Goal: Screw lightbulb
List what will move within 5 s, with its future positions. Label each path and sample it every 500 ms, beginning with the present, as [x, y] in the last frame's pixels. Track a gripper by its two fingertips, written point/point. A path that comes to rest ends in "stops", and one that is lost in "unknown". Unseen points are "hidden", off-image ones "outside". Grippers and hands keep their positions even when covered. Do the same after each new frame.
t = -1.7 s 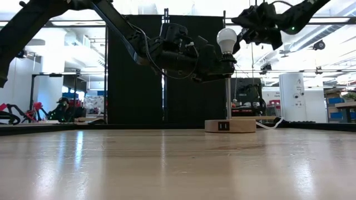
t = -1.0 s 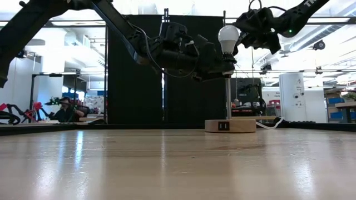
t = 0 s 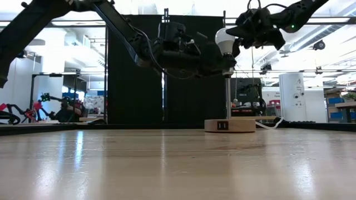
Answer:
white lightbulb: [225, 41] [226, 41] [226, 40] [226, 38] [223, 36] [222, 37] [222, 37] [222, 35] [225, 31] [228, 28] [232, 23]
lamp with round wooden base: [229, 100] [229, 99] [227, 97] [225, 95] [222, 91] [218, 91] [217, 89] [216, 86] [220, 83] [227, 82] [233, 79]
robot's left gripper: [228, 62]/[235, 57] [229, 63]/[237, 59] [235, 62]/[239, 59] [232, 58]/[236, 55] [228, 53]/[233, 51] [224, 54]/[230, 53] [221, 51]/[227, 51] [219, 51]/[226, 50] [222, 47]/[229, 45] [229, 48]/[236, 45] [238, 42]/[244, 38]
robot's right gripper: [226, 34]/[218, 43] [227, 34]/[220, 43] [227, 34]/[220, 43] [226, 33]/[220, 41] [222, 31]/[219, 39] [217, 38]/[219, 45] [214, 38]/[218, 44] [214, 39]/[220, 45] [216, 35]/[223, 43] [220, 28]/[224, 38] [226, 19]/[224, 31]

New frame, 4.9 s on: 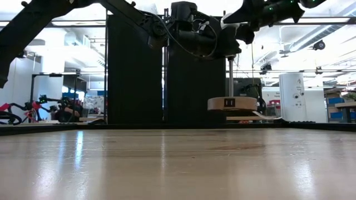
white lightbulb: [230, 25] [235, 18] [239, 11] [242, 7] [239, 13] [233, 23] [226, 34] [226, 33] [239, 22] [246, 6] [245, 6]
lamp with round wooden base: [231, 81] [237, 76] [243, 71] [247, 68] [240, 71] [229, 78] [216, 85] [219, 84] [241, 80] [254, 69] [252, 69]
robot's left gripper: [234, 45]/[241, 42] [244, 38]/[250, 34] [249, 26]/[254, 21] [249, 26]/[254, 21] [248, 28]/[253, 23] [233, 44]/[239, 41] [221, 51]/[228, 50] [225, 50]/[231, 49] [243, 42]/[249, 38] [254, 26]/[260, 21] [255, 24]/[260, 18]
robot's right gripper: [224, 22]/[224, 34] [233, 4]/[226, 20] outside/[229, 11] outside/[230, 7] outside/[230, 11] [226, 23]/[228, 30] [217, 37]/[222, 43] [224, 29]/[229, 37] [234, 11]/[231, 26] outside/[233, 9] outside/[233, 7]

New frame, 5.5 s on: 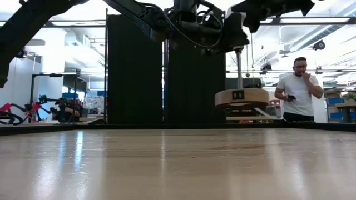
white lightbulb: [238, 17] [227, 25] [238, 11] hidden hidden hidden hidden [225, 10] [240, 5] hidden hidden
lamp with round wooden base: [240, 74] [228, 77] [240, 68] [260, 52] [264, 49] [261, 50] [247, 56] [233, 62] [246, 59] [263, 46] [259, 50]
robot's left gripper: [241, 35]/[248, 31] [227, 43]/[234, 40] [241, 31]/[247, 27] [261, 8]/[266, 0] [265, 3]/outside [260, 9]/[267, 2] [237, 28]/[245, 23] [230, 28]/[237, 24] [251, 17]/[257, 12] [264, 1]/outside [256, 11]/[262, 5]
robot's right gripper: [231, 14]/[229, 23] [218, 29]/[221, 35] [234, 7]/[230, 22] outside outside outside [225, 5]/[224, 13] [221, 13]/[222, 24] outside outside outside

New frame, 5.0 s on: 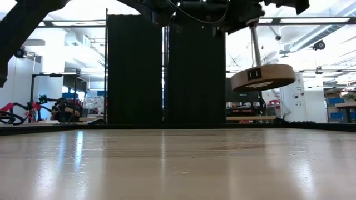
white lightbulb: hidden [229, 11] [228, 12] hidden hidden [235, 11] [226, 19] hidden hidden hidden [235, 6]
lamp with round wooden base: [259, 50] [237, 63] [236, 61] [255, 48] [253, 51] [239, 65] [227, 71] [259, 48] [261, 44] [251, 52] [241, 59]
robot's left gripper: [256, 11]/[262, 5] [232, 27]/[239, 23] [237, 24]/[244, 19] [260, 5]/outside [260, 6]/outside [233, 30]/[240, 26] [229, 37]/[236, 34] [258, 6]/outside [261, 3]/outside [243, 22]/[249, 17] [230, 37]/[237, 34]
robot's right gripper: outside [225, 9]/[226, 15] [229, 1]/[227, 13] outside outside [226, 7]/[226, 14] [221, 16]/[224, 25] outside outside outside/[229, 4] [220, 15]/[221, 24]

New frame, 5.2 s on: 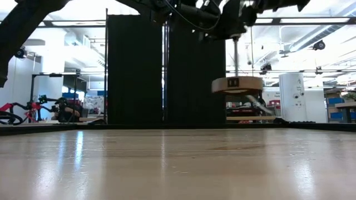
white lightbulb: [235, 6] [236, 4] [236, 1] [230, 6] hidden hidden hidden [229, 10] hidden hidden [235, 1]
lamp with round wooden base: [237, 62] [241, 59] [245, 57] [239, 60] [246, 50] [253, 42] [251, 47] [237, 61] [240, 57] [255, 42] [241, 56]
robot's left gripper: [239, 26]/[246, 22] [260, 2]/outside [254, 10]/[260, 3] [229, 29]/[236, 24] [249, 12]/[254, 5] [260, 2]/outside [252, 11]/[258, 4] [227, 28]/[234, 26] [248, 16]/[254, 10] [254, 5]/outside [231, 21]/[239, 17]
robot's right gripper: outside/[226, 13] outside outside [222, 13]/[225, 20] outside outside outside [219, 5]/[221, 14] outside outside [225, 5]/[225, 14]

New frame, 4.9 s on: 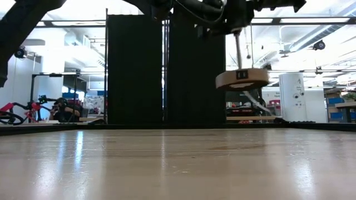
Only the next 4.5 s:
white lightbulb: [234, 1] [239, 1] hidden [225, 14] [226, 19] [232, 27] [243, 37] [247, 46] stops
lamp with round wooden base: [240, 56] [244, 57] [253, 53] [243, 59] [230, 72] [237, 81] [250, 92] [249, 101] stops
robot's left gripper: [238, 19]/[246, 14] [234, 28]/[242, 24] [257, 10]/[263, 3] [236, 24]/[244, 19] [227, 33]/[235, 30] [231, 56]/[240, 53] [245, 55]/[254, 52] [243, 63]/[255, 62] [232, 58]/[245, 51] [232, 52]/[247, 44]
robot's right gripper: outside/[227, 6] [223, 6]/[222, 17] outside [229, 0]/[225, 11] [221, 13]/[220, 24] outside outside/[246, 10] outside/[246, 13] [246, 3]/[250, 20] [244, 19]/[253, 33]

